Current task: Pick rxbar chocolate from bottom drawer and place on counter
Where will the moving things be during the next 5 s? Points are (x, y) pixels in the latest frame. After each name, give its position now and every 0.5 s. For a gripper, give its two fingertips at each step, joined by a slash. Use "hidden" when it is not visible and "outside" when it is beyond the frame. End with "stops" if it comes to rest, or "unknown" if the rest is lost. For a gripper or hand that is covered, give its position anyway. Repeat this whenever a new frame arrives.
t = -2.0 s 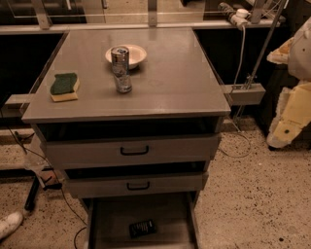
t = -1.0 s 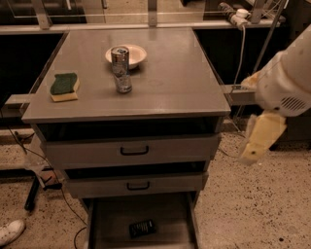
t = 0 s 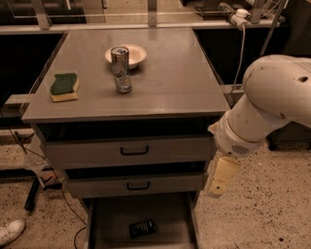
robot gripper: (213, 196)/(209, 129) (202, 206)/(201, 142) (185, 218)/(189, 160) (181, 222)/(186, 166) (178, 224)/(184, 169) (167, 234)/(176, 182) (157, 234)/(171, 187) (155, 235)/(169, 189) (154, 238)/(168, 193) (153, 242)/(167, 198) (152, 246)/(163, 202)

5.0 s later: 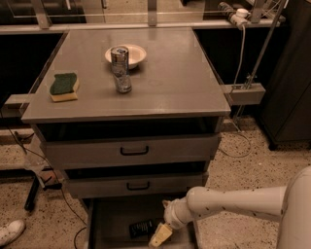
robot gripper: (152, 246)/(163, 202) (150, 247)/(159, 204) (148, 247)/(155, 206) (146, 247)/(152, 206) (147, 245)/(150, 205) (146, 244)/(149, 204) (145, 244)/(148, 204) (144, 242)/(146, 203) (141, 243)/(142, 205) (139, 245)/(139, 206) (139, 246)/(138, 207)

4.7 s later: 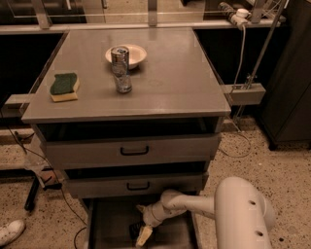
black rxbar chocolate bar: (142, 229) (142, 229) (142, 229) (142, 229) (142, 229) (141, 234) (142, 236) (142, 237) (142, 239) (145, 240) (147, 242)
robot gripper: (138, 245)/(138, 207) (139, 246)/(138, 208) (140, 247)/(138, 209) (143, 247)/(140, 214) (142, 247)/(140, 217) (139, 241)/(138, 226) (138, 237)/(137, 229) (138, 236)/(137, 231) (138, 236)/(137, 232) (140, 237)/(139, 233) (142, 237)/(141, 233)

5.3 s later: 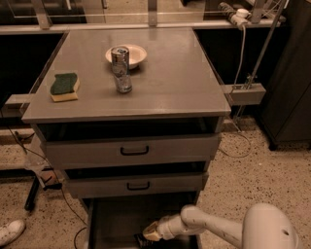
black rxbar chocolate bar: (148, 241) (152, 238) (157, 231) (158, 230) (162, 225) (165, 219) (167, 216) (169, 206) (171, 195) (172, 192) (174, 186)
robot gripper: (144, 237)/(143, 233) (148, 233)/(147, 229) (153, 225)/(152, 222) (154, 225)/(153, 221) (157, 219)/(156, 216) (161, 213)/(160, 209) (163, 210)/(162, 206) (165, 200)/(165, 197) (166, 189)/(166, 185) (167, 187)/(167, 183) (169, 180)/(169, 177)

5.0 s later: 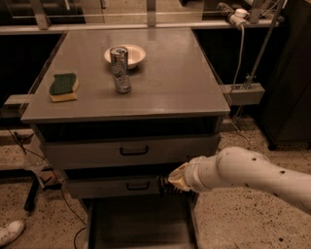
black rxbar chocolate bar: (174, 186) (179, 174) (183, 160) (188, 144) (192, 129) (193, 114) (194, 99) (192, 86) (186, 79) (180, 82) (174, 85)
robot gripper: (169, 180)/(169, 177) (172, 167)/(173, 162) (176, 153)/(177, 147) (180, 137)/(181, 132) (183, 122)/(185, 117) (185, 106)/(187, 101) (188, 90)/(189, 85) (186, 78)/(187, 73) (180, 71)/(182, 67) (174, 75)/(176, 71) (168, 78)/(170, 74)

